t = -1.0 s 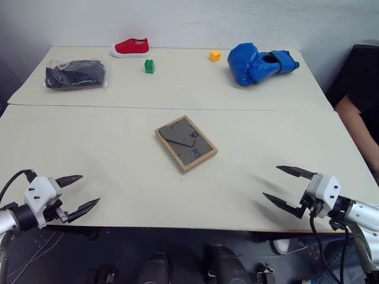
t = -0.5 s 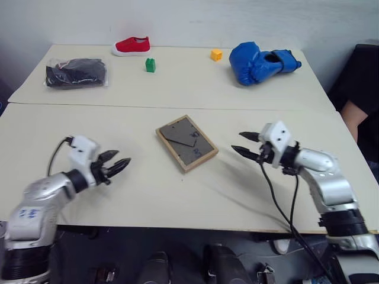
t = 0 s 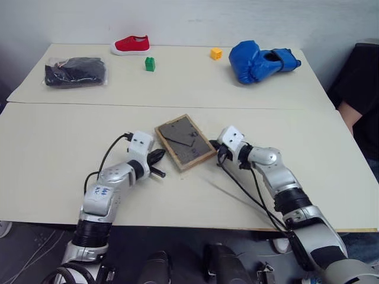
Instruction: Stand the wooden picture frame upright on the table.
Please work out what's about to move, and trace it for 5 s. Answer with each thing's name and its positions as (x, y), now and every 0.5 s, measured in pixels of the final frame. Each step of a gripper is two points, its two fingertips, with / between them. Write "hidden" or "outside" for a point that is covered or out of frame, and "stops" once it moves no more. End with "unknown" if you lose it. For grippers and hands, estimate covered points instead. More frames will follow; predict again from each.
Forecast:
wooden picture frame: (186, 143) (185, 163) (185, 167) (189, 167) (185, 166) (185, 164) (193, 152) (193, 152) (191, 151) (191, 154) (190, 158)
left gripper: (165, 151)/(164, 153) (165, 162)/(163, 166) (153, 168)/(157, 171) (166, 170)/(164, 171) (183, 171)/(178, 173) (183, 175)/(179, 177) (183, 173)/(178, 167) (185, 173)/(179, 167) (185, 171)/(179, 168) (185, 171)/(179, 170) (184, 170)/(178, 171)
right gripper: (209, 141)/(208, 143) (206, 168)/(205, 170) (222, 173)/(221, 174) (210, 179)/(209, 180) (207, 178)/(205, 180) (215, 176)/(214, 177) (208, 111)/(200, 144) (177, 122)/(175, 159) (186, 144)/(190, 183) (194, 144)/(196, 180) (201, 137)/(201, 168)

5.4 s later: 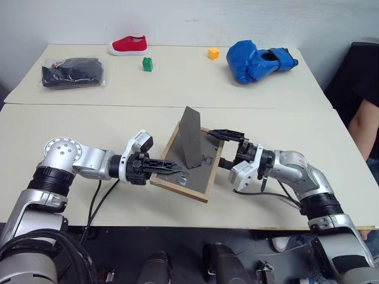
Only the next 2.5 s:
wooden picture frame: (189, 161) (186, 156) (186, 153) (237, 86) (230, 116) (232, 118)
left gripper: (183, 170)/(176, 172) (182, 163)/(176, 167) (160, 136)/(158, 150) (125, 146)/(134, 169) (137, 146)/(147, 170) (135, 146)/(144, 170)
right gripper: (207, 132)/(204, 157) (206, 138)/(203, 147) (208, 136)/(205, 146) (230, 125)/(236, 117) (224, 141)/(230, 137) (226, 144)/(231, 140)

